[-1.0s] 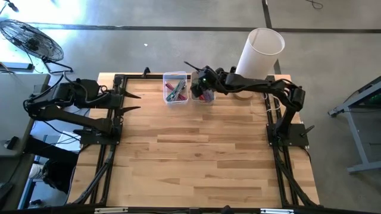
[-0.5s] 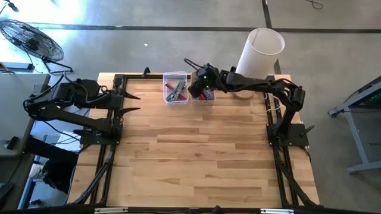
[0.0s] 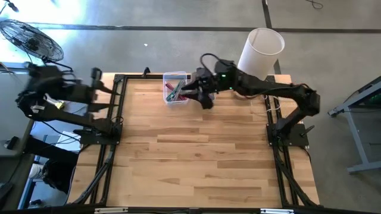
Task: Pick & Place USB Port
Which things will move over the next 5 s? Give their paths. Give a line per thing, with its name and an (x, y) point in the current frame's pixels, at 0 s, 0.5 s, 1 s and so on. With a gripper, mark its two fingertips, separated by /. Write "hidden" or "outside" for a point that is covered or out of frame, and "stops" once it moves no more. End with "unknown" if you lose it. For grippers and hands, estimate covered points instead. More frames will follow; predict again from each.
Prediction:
robot's left gripper: (125, 97)/(123, 106) (119, 88)/(119, 94) (104, 81)/(104, 81) (100, 93)/(100, 93) (95, 99)/(95, 99) (107, 107)/(107, 107) (114, 111)/(114, 111) (135, 118)/(135, 118) (144, 120)/(144, 120) (148, 120)/(148, 120) (149, 112)/(149, 112)
robot's right gripper: (181, 95)/(181, 90) (217, 105)/(215, 97) (255, 105)/(255, 105) (279, 98)/(279, 98) (276, 103)/(276, 103) (266, 112)/(266, 112) (256, 119)/(256, 119) (250, 124)/(250, 124) (246, 129)/(246, 129) (244, 131)/(244, 131) (240, 120)/(240, 120)

